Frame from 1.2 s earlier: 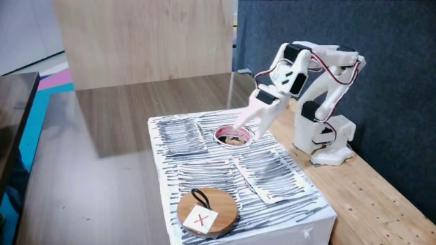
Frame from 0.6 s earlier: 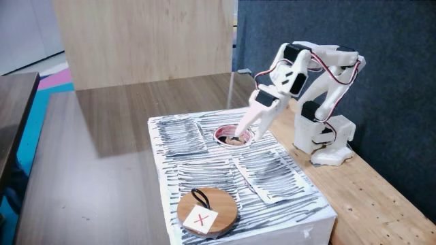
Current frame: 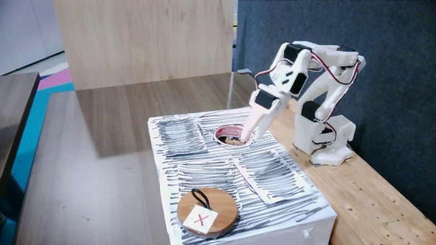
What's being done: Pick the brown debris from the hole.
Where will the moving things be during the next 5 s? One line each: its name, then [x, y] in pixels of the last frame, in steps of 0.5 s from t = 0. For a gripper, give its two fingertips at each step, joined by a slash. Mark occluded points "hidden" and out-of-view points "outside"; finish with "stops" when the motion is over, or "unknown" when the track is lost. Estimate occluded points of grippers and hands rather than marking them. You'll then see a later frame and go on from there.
gripper: [253, 142]/[246, 142] [253, 142]/[242, 142] [241, 130]/[226, 128] [220, 98]/[205, 88] [229, 113]/[212, 106] [240, 129]/[223, 125] [238, 136]/[219, 133] [241, 140]/[223, 136] [230, 142]/[213, 137] [222, 129]/[206, 121] [236, 137]/[219, 131]

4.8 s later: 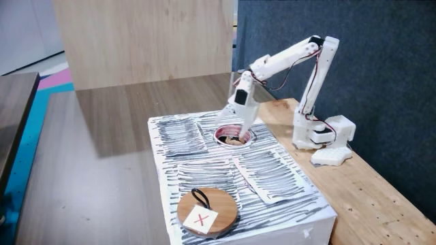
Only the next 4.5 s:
brown debris piece: [234, 141] [234, 141] [234, 142] [233, 142] [233, 142] [232, 140] [231, 133] [215, 96] [234, 133] [228, 157]
gripper: [234, 136]/[218, 129] [236, 137]/[219, 131] [237, 146]/[220, 141] [236, 146]/[220, 141] [236, 150]/[220, 145] [234, 149]/[233, 148] [232, 146]/[231, 146] [205, 106]/[203, 106] [237, 145]/[236, 145] [237, 139]/[229, 139]

